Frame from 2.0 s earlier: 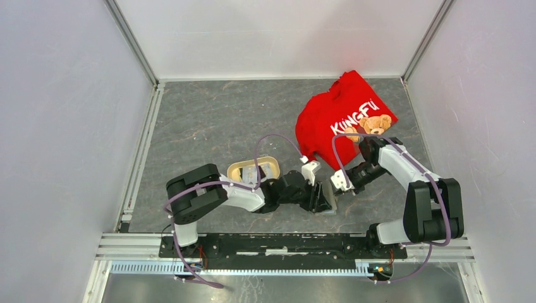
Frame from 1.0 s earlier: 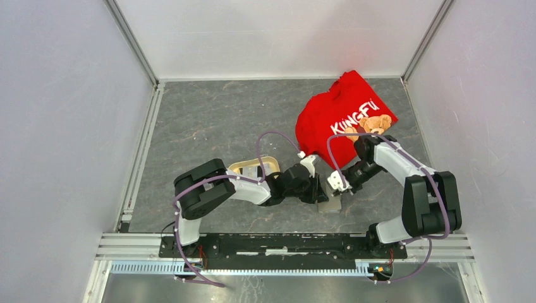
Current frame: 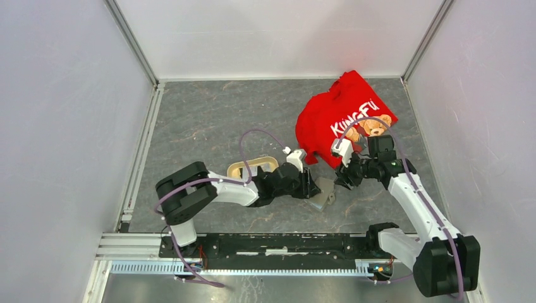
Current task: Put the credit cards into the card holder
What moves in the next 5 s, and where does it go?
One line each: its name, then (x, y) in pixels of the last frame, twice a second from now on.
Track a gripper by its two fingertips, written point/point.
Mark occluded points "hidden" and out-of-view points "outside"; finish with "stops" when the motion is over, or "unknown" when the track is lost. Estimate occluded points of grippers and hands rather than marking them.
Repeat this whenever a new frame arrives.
robot's left gripper: (313, 189)/(320, 190) (298, 190)/(308, 193) (301, 191)/(312, 194) (302, 192)/(313, 195) (308, 197)/(318, 199) (301, 198)/(311, 201) (312, 192)/(319, 194) (317, 191)/(321, 192) (319, 189)/(322, 191) stops
robot's right gripper: (334, 181)/(339, 171) (331, 184)/(334, 179) (333, 179)/(335, 177) (334, 184)/(334, 184) (326, 173)/(327, 170) (333, 187)/(337, 175) (333, 198)/(329, 182) (331, 194)/(330, 189) (334, 189)/(334, 188) stops

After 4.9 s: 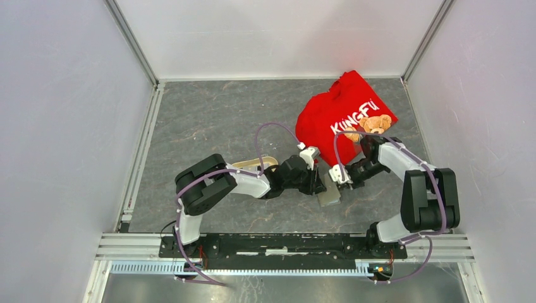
robot's left gripper: (322, 188)/(325, 189) (323, 188)/(326, 189) (326, 187)/(328, 188) (326, 187)/(328, 188) (326, 187)/(328, 188) (326, 187)/(328, 188) (321, 187)/(324, 188) (303, 191)/(310, 193) (298, 168)/(312, 176) (298, 163)/(310, 173) (306, 172)/(314, 178)
robot's right gripper: (337, 190)/(336, 187) (342, 188)/(340, 182) (342, 188)/(339, 175) (342, 179)/(345, 168) (341, 179)/(349, 175) (342, 185)/(346, 183) (345, 182)/(345, 182) (340, 172)/(340, 172) (333, 169)/(333, 169) stops

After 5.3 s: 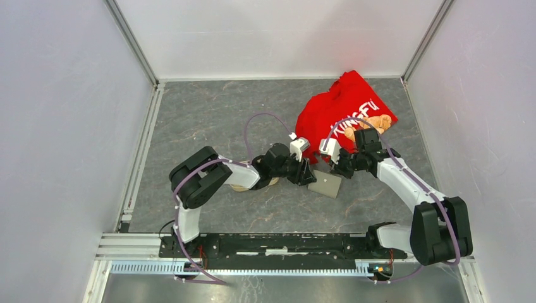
robot's right gripper: (330, 170)/(330, 170) (329, 173)/(329, 173) (327, 183)/(327, 179) (327, 184)/(327, 179) (327, 185)/(329, 178) (329, 183)/(330, 179) (328, 180)/(328, 180) (328, 179)/(328, 179) (328, 183)/(329, 180) stops

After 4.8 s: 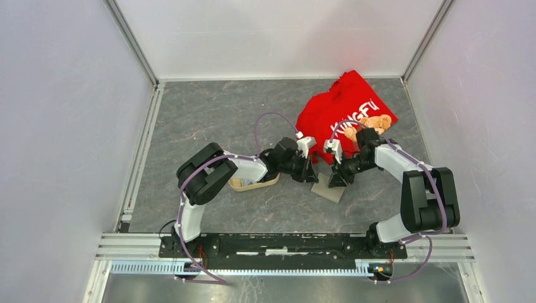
robot's right gripper: (328, 185)/(329, 182) (327, 182)/(328, 180) (332, 181)/(333, 170) (333, 188)/(332, 179) (332, 182)/(331, 177) (332, 180)/(332, 180) (332, 181)/(332, 181) (332, 183)/(332, 183) (331, 186)/(331, 186) stops

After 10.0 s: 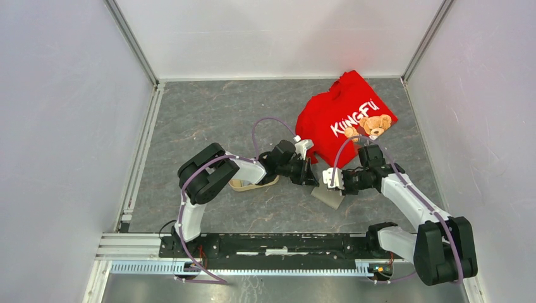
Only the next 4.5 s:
robot's left gripper: (319, 185)/(319, 185) (319, 185)/(319, 185) (319, 185)/(319, 185) (319, 185)/(319, 185) (319, 185)/(319, 185) (318, 185)/(320, 185) (315, 172)/(319, 173) (289, 165)/(294, 167) (277, 172)/(282, 175) (275, 174)/(280, 176)

